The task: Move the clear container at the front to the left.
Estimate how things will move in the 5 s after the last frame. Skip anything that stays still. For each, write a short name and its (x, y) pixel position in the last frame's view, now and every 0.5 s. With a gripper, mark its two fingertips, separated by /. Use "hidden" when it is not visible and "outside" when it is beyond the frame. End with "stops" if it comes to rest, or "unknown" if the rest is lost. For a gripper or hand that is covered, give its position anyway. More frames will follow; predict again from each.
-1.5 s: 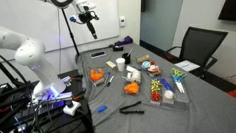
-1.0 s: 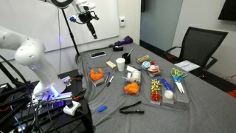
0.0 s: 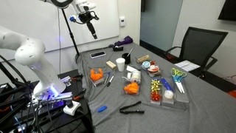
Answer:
gripper: (96, 38)/(94, 35) (96, 38)/(94, 35) (96, 41)/(94, 38) (94, 49)/(92, 46) (94, 55)/(91, 51) (95, 55)/(92, 51) (95, 55)/(92, 51) (96, 58)/(92, 53) (99, 62)/(95, 57) (98, 65)/(94, 60) (98, 65)/(94, 60)

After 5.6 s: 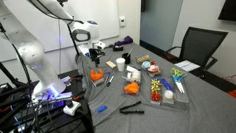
clear container with orange contents: (97, 78) (97, 78) (97, 78) (97, 78) (98, 77) (97, 76) (94, 72) (94, 66) (95, 63) (97, 64) (98, 65)
gripper: (97, 67)/(93, 62) (98, 69)/(94, 65) (99, 72)/(94, 68) (98, 74)/(95, 72) (98, 73)/(97, 73) (97, 72)/(97, 72) (95, 68)/(95, 68) (98, 61)/(98, 61) (99, 60)/(99, 60) (101, 61)/(101, 61) (101, 61)/(102, 59)

